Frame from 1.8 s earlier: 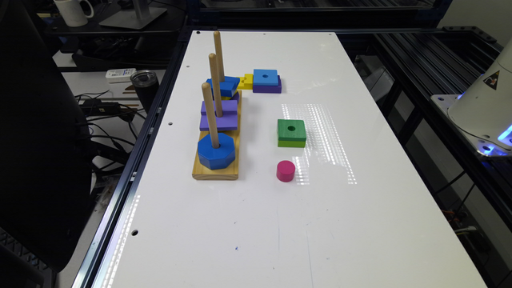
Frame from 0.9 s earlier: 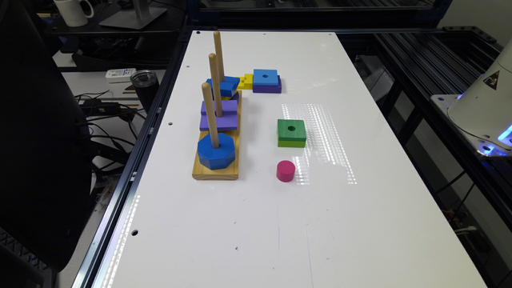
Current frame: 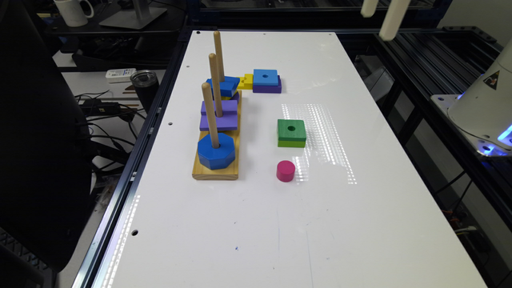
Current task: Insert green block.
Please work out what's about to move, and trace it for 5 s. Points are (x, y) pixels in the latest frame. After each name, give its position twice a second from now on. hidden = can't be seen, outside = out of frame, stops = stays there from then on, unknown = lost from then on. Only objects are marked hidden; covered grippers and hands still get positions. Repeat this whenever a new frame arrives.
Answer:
gripper: (374, 13) (336, 60) (305, 92) (293, 103) (293, 104) (293, 104) (294, 113) (290, 124) (288, 135) stops

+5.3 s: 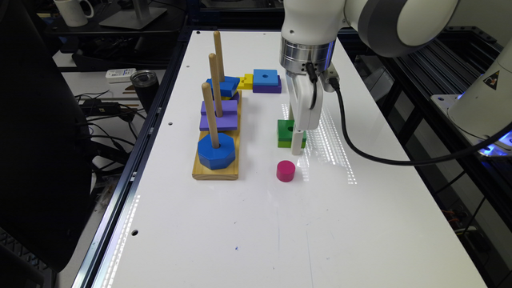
green square block: (292, 134) (292, 135) (292, 135) (292, 135) (292, 135) (292, 134) (293, 123) (295, 108) (300, 86) (305, 62) (308, 44)
gripper: (287, 135) (287, 135) (287, 135) (287, 135) (287, 135) (287, 134) (286, 126) (289, 109) (295, 85) (302, 60) (305, 40)

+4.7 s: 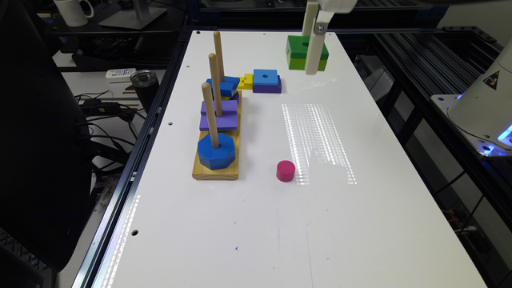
green square block: (307, 53) (309, 38) (309, 36) (309, 36) (310, 36) (308, 37) (300, 39) (281, 46) (258, 54) (236, 60) (222, 65)
gripper: (304, 51) (305, 36) (306, 33) (306, 33) (306, 34) (306, 35) (299, 37) (277, 45) (255, 53) (234, 60) (221, 65)

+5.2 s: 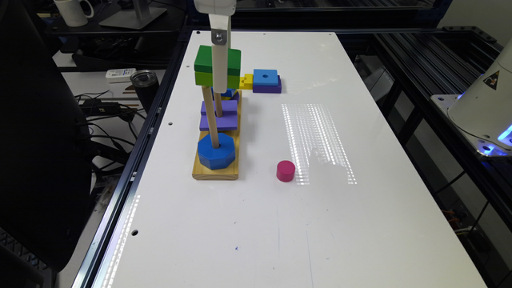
green square block: (218, 66) (216, 67) (217, 67) (217, 68) (216, 67) (214, 67) (210, 69) (209, 71) (209, 75) stops
gripper: (218, 66) (217, 66) (217, 66) (218, 67) (216, 66) (215, 66) (211, 68) (211, 70) (210, 75) stops

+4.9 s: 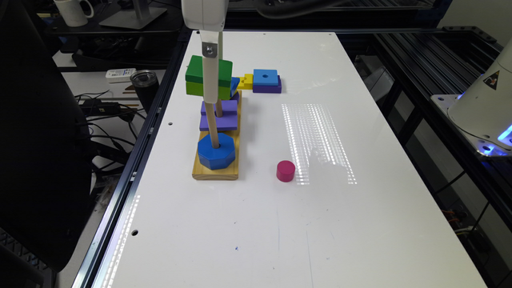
green square block: (209, 77) (209, 77) (209, 77) (209, 77) (209, 77) (209, 77) (209, 77) (208, 77) (207, 78) (207, 82) (208, 93)

